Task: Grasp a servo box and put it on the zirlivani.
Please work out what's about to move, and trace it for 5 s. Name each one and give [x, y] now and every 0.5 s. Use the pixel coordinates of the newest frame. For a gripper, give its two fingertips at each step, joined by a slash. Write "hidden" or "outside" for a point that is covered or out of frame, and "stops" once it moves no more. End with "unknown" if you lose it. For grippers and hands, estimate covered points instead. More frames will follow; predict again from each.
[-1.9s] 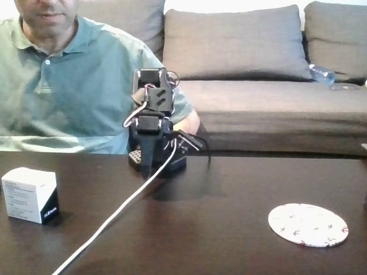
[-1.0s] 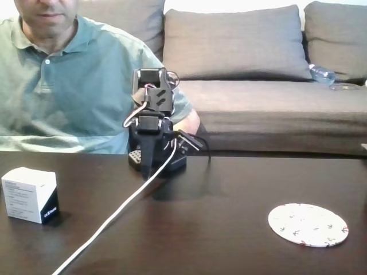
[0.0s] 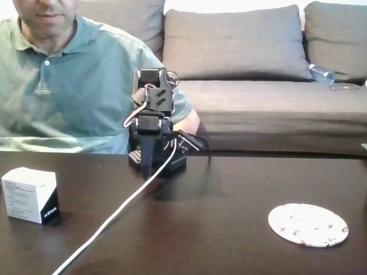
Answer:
white and black servo box: [30, 195] [30, 195] [30, 195] [30, 195] [30, 195] [30, 195] [33, 194] [34, 193] [33, 189] [66, 130] [189, 96]
gripper: [146, 180]/[146, 180] [150, 140]/[150, 140] [94, 73]/[94, 73] [43, 106]/[20, 102] [55, 151]/[32, 160] [46, 152]/[25, 160] [40, 176]/[14, 192] [40, 188]/[12, 205] [36, 197]/[21, 206] [55, 125]/[41, 125] [181, 115]/[187, 112]

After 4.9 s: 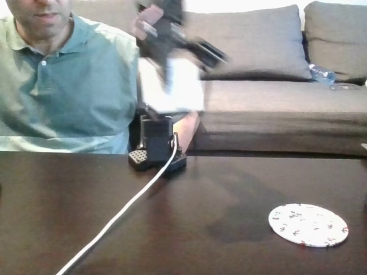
white and black servo box: [171, 86] [263, 137] [299, 187] [302, 191] [300, 199] [303, 201] [306, 201] stops
gripper: [157, 102]/[160, 96] [253, 148]/[269, 151] [288, 193]/[308, 200] [292, 197]/[313, 204] [289, 205]/[309, 213] [289, 205]/[319, 217] [300, 192]/[339, 203] [278, 141]/[308, 144] [165, 109]/[165, 109] [145, 152]/[145, 152] [146, 179]/[146, 179]

